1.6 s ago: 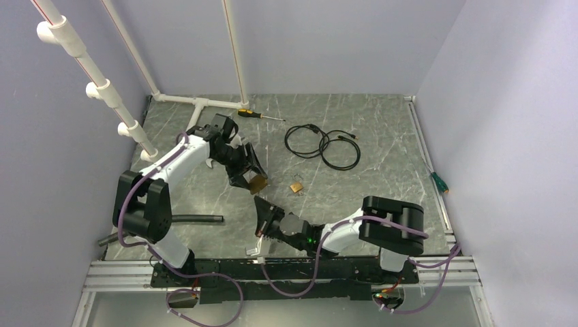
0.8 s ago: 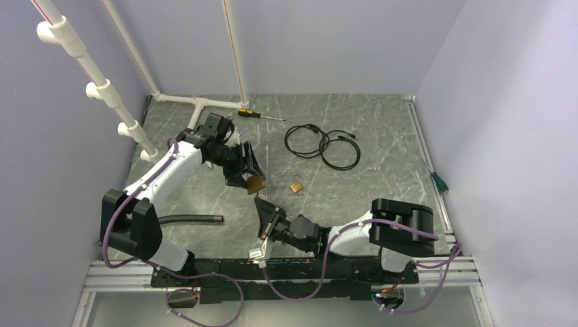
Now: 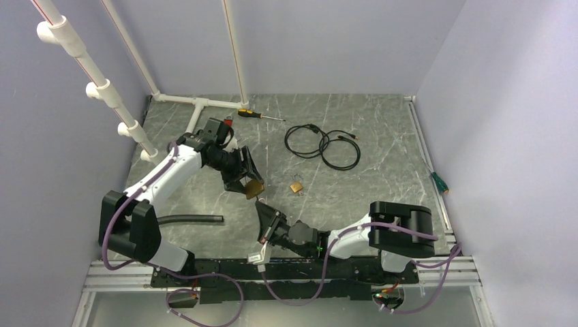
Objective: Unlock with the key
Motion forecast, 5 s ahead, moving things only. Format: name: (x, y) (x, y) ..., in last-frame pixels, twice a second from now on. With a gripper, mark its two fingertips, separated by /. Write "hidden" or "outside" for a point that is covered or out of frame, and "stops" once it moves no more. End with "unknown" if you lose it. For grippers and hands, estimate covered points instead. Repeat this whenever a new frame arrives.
large brass padlock: (251, 184) (252, 179) (254, 172) (257, 166) (259, 162) stops
small silver key: (257, 200) (259, 197) (285, 172) (299, 159) (283, 169) (276, 167) (275, 161) stops
robot's left gripper: (249, 191)/(263, 182) (250, 187)/(263, 177) (252, 176)/(264, 166) (260, 170)/(267, 156) (264, 168)/(267, 152) stops
robot's right gripper: (256, 203)/(255, 203) (259, 209)/(258, 209) (279, 167)/(280, 166) (297, 162)/(298, 162) (289, 169)/(289, 169) (281, 165)/(282, 165) (279, 160)/(280, 160) stops

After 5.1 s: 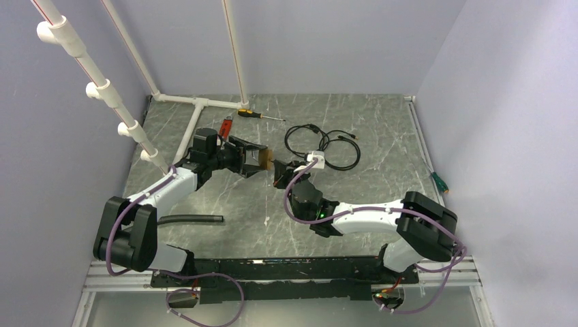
robot's right gripper: (276, 160)/(277, 160) (275, 159)/(275, 159) (273, 158)/(274, 158) (270, 159)/(271, 159) (267, 157)/(267, 157) (259, 161)/(275, 158) (274, 166)/(285, 164) (268, 171)/(274, 169) stops

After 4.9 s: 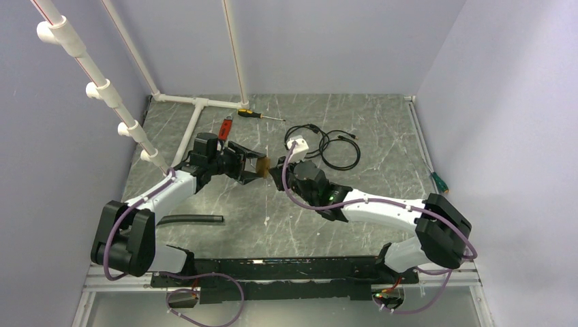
large brass padlock: (258, 166) (257, 166) (257, 165) (258, 162) (256, 156) (253, 149) (250, 144) (248, 140) (248, 137) (245, 143) (244, 145)
small silver key: (271, 170) (269, 169) (269, 168) (270, 165) (268, 160) (264, 155) (260, 154) (256, 152) (256, 149) (253, 156) (252, 159)
robot's left gripper: (262, 173)/(265, 156) (261, 174)/(265, 157) (261, 172)/(265, 156) (261, 169)/(265, 153) (259, 161)/(263, 147) (255, 153)/(259, 141) (250, 149)/(256, 140) (246, 144)/(254, 139) (243, 139)/(252, 135) (241, 150)/(250, 141) (242, 151)/(251, 141)
robot's right gripper: (270, 169)/(271, 169) (268, 169)/(270, 169) (268, 168)/(269, 168) (269, 165)/(269, 165) (267, 160)/(267, 160) (264, 154)/(264, 154) (260, 154)/(260, 154) (256, 152)/(256, 152) (262, 141)/(261, 145) (258, 159)/(266, 157) (255, 163)/(262, 160)

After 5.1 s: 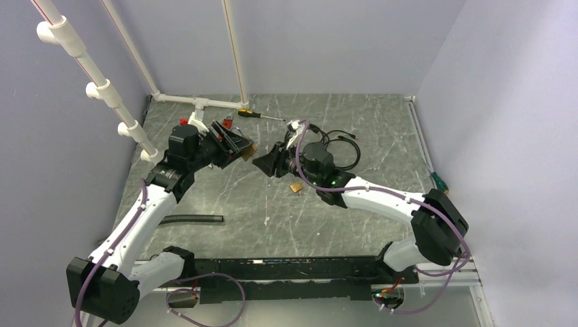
robot's right gripper: (254, 161)/(260, 158) (253, 160)/(254, 160) (254, 156)/(255, 156) (255, 151)/(255, 151) (259, 149)/(259, 149) (257, 149)/(257, 149) (258, 151)/(257, 152) (270, 155)/(274, 150) (259, 171)/(269, 161) (253, 168)/(265, 158) (248, 163)/(258, 156)

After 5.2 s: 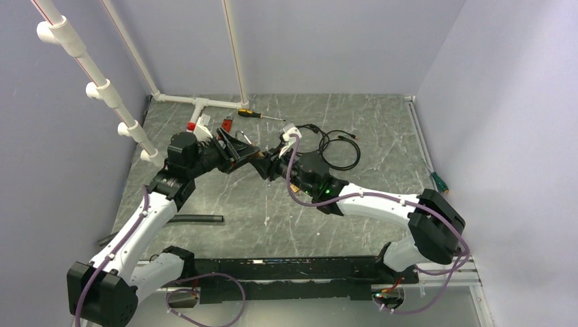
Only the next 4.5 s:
large brass padlock: (252, 150) (252, 150) (263, 168) (275, 172) (269, 178) (263, 182) (260, 184) (260, 188) (260, 198) (259, 207)
robot's left gripper: (251, 157)/(258, 148) (251, 158)/(258, 149) (244, 159)/(258, 149) (243, 165)/(243, 165) (252, 174)/(252, 174) (256, 172)/(256, 172) (258, 168)/(258, 168) (236, 164)/(255, 158) (214, 162)/(239, 162) (210, 164)/(235, 166)
robot's right gripper: (250, 159)/(256, 154) (250, 154)/(254, 152) (264, 171)/(267, 168) (276, 177)/(280, 175) (273, 178)/(276, 176) (265, 185)/(268, 183) (261, 184)/(263, 182) (266, 185)/(269, 183) (264, 210)/(267, 209) (258, 217)/(261, 216)

